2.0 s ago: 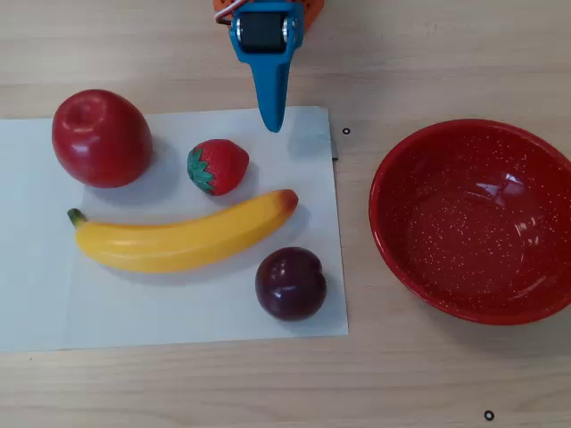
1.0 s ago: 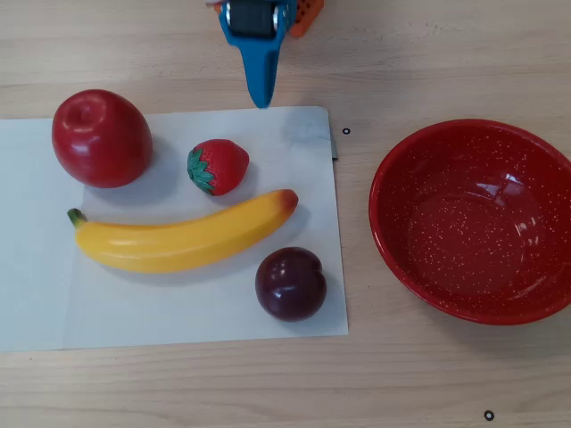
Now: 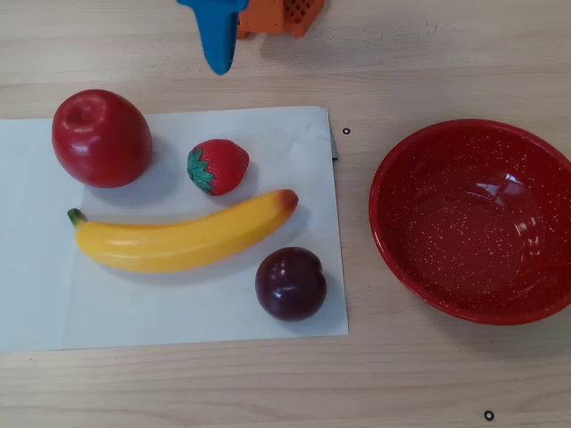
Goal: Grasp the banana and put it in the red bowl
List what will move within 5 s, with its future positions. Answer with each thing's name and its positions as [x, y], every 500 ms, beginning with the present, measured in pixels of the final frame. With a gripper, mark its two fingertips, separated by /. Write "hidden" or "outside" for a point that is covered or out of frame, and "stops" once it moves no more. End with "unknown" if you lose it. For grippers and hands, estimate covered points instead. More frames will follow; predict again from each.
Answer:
yellow banana: [185, 240] [185, 240] [185, 240] [185, 240] [185, 240] [185, 240] [185, 240] [185, 235] [184, 227] [177, 206] [232, 146]
red apple: [102, 138] [102, 138] [102, 138] [102, 138] [102, 138] [102, 138] [102, 138] [102, 138] [103, 137] [110, 124] [110, 125]
blue robot gripper: [220, 73]/[224, 70] [192, 123]/[195, 117] [173, 234]/[183, 166] [168, 290]/[179, 193] [176, 319]/[182, 207] [180, 328]/[184, 211] [185, 302]/[185, 212] [184, 285]/[183, 212] [180, 272]/[180, 209] [168, 255]/[170, 190] [233, 199]/[232, 134]

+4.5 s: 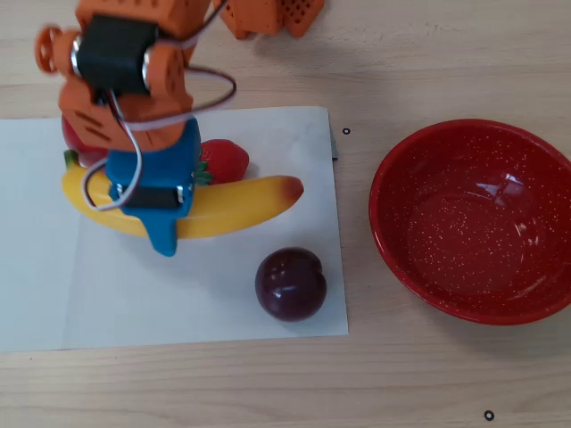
yellow banana: [177, 206] [232, 146] [287, 86] [436, 65] [488, 140] [502, 185] [506, 192] [510, 200] [504, 205] [501, 202] [501, 201]
blue robot gripper: [168, 255]/[170, 190] [233, 199]/[232, 134] [298, 143]/[294, 78] [472, 110]/[433, 56] [528, 180]/[481, 130] [523, 200]/[485, 161] [497, 170]/[475, 147] [471, 140]/[466, 133] [379, 90]/[375, 84] [312, 87]/[311, 82] [290, 105]/[289, 100]

